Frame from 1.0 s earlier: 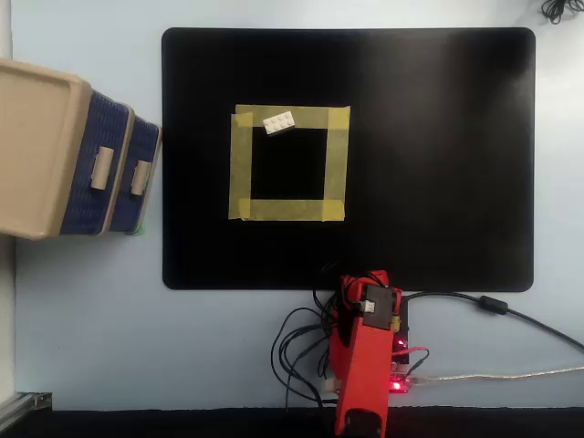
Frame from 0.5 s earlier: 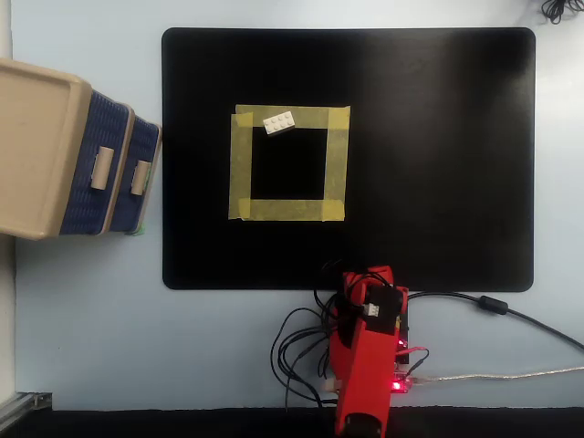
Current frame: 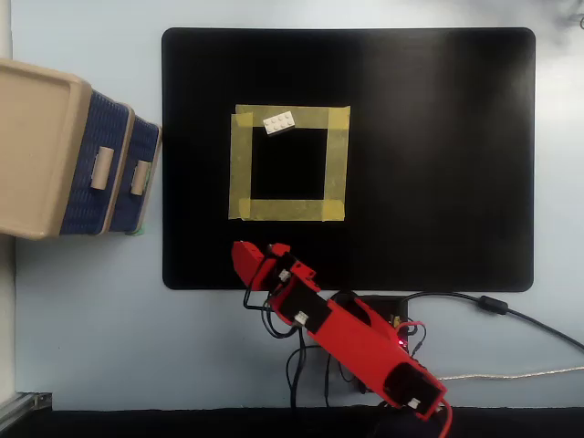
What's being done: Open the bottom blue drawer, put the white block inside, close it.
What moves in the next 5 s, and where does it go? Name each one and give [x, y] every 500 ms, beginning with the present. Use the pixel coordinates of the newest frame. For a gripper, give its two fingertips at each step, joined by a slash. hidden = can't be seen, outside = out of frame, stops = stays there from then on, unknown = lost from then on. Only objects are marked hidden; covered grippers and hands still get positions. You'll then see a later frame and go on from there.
blue drawer with beige handle: [100, 169] [100, 169] [100, 169] [138, 178] [162, 184] [162, 184] [162, 184] [162, 184] [162, 184] [162, 184] [148, 181]
white toy block: [278, 123] [278, 123] [278, 123] [278, 123] [278, 123] [278, 123] hidden hidden hidden [154, 176] hidden
red robot gripper: [235, 243]/[245, 243] [171, 195]/[192, 192] [138, 173]/[154, 172] [174, 179]/[184, 179] [209, 178]/[217, 178] [255, 128]/[268, 126] [274, 119]/[289, 107] [276, 128]/[283, 113] [220, 141]/[234, 131] [139, 174]/[156, 171] [140, 168]/[153, 171]

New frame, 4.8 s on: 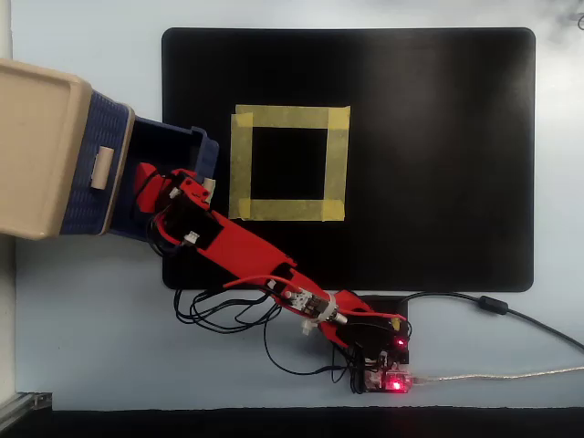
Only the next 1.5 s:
blue drawer with beige handle: [162, 184] [128, 176] [100, 169] [100, 169]
red robot gripper: [143, 170]/[157, 172] [136, 166]/[147, 168] [165, 163]/[175, 165] [308, 162]/[316, 163]

